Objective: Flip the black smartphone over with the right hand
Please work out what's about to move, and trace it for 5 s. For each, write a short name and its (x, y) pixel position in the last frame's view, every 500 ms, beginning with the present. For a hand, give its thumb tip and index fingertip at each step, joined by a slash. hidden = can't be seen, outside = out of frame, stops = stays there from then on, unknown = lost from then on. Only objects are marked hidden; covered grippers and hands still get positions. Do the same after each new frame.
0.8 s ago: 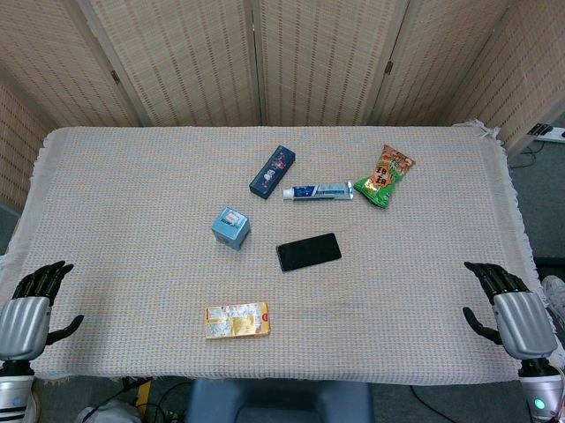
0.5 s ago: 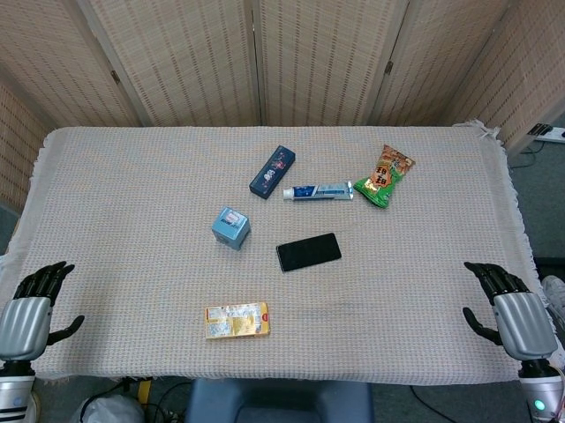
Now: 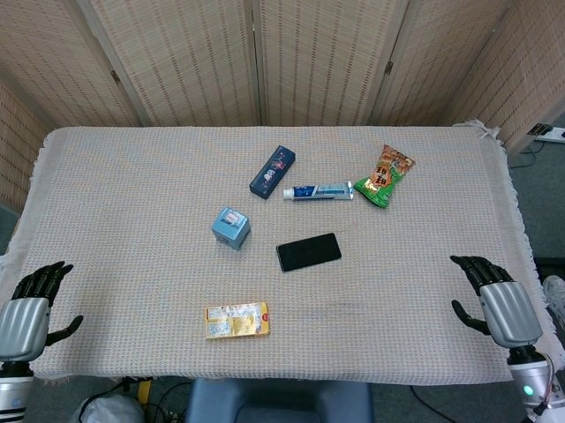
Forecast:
black and teal smartphone: (308, 252) (308, 252) (308, 252) (308, 252) (307, 251) (307, 251) (306, 250) (311, 254) (326, 267) (339, 277) (339, 277)
left robot hand: (82, 316)/(72, 265) (74, 320)/(64, 268) (67, 323)/(56, 271) (64, 323)/(51, 272) (61, 323)/(47, 273) (57, 324)/(42, 274) (53, 324)/(38, 274) (52, 324)/(37, 274) (54, 323)/(38, 273) (58, 321)/(43, 271) (64, 318)/(50, 268)
right robot hand: (454, 301)/(450, 257) (396, 284)/(385, 245) (346, 270)/(329, 235) (328, 267)/(311, 237) (324, 267)/(308, 238) (320, 263)/(305, 238) (318, 260)/(304, 238) (321, 261)/(308, 246) (332, 257)/(322, 247) (363, 253)/(352, 233) (396, 255)/(383, 219)

